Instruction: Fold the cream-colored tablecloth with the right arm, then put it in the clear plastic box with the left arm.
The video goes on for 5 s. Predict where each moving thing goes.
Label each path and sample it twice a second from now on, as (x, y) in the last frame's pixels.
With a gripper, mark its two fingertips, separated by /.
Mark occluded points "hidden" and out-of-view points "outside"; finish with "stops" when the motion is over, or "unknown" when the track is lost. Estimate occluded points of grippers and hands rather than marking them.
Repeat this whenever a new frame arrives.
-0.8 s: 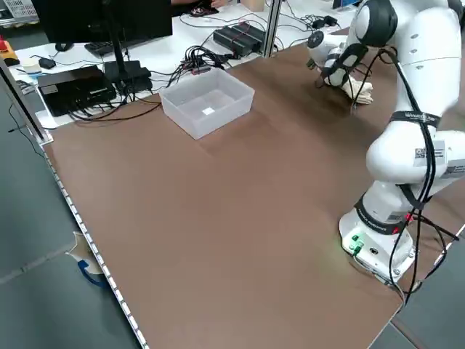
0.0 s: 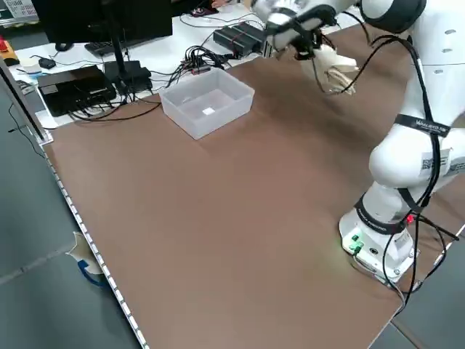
cream-colored tablecloth: (333, 68) (305, 68) (276, 68) (255, 72) (244, 81) (233, 90) (222, 93) (212, 96) (205, 97) stops
robot gripper: (320, 51)/(324, 48) (290, 48)/(294, 45) (260, 44)/(265, 42) (238, 46)/(243, 44) (228, 56)/(232, 53) (218, 64)/(222, 62) (210, 70)/(214, 68) (202, 76)/(207, 74) (196, 79)/(203, 78) (190, 80)/(205, 79) outside

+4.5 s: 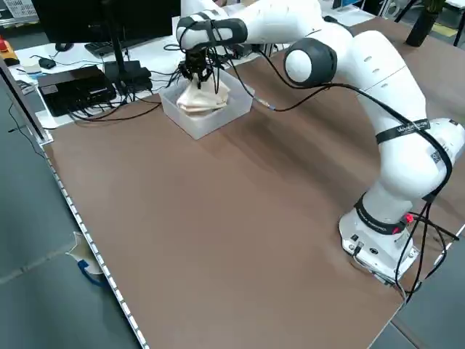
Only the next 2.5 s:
robot gripper: (190, 80)/(205, 79) outside outside outside (258, 15)/(280, 8) (260, 15)/(283, 8)

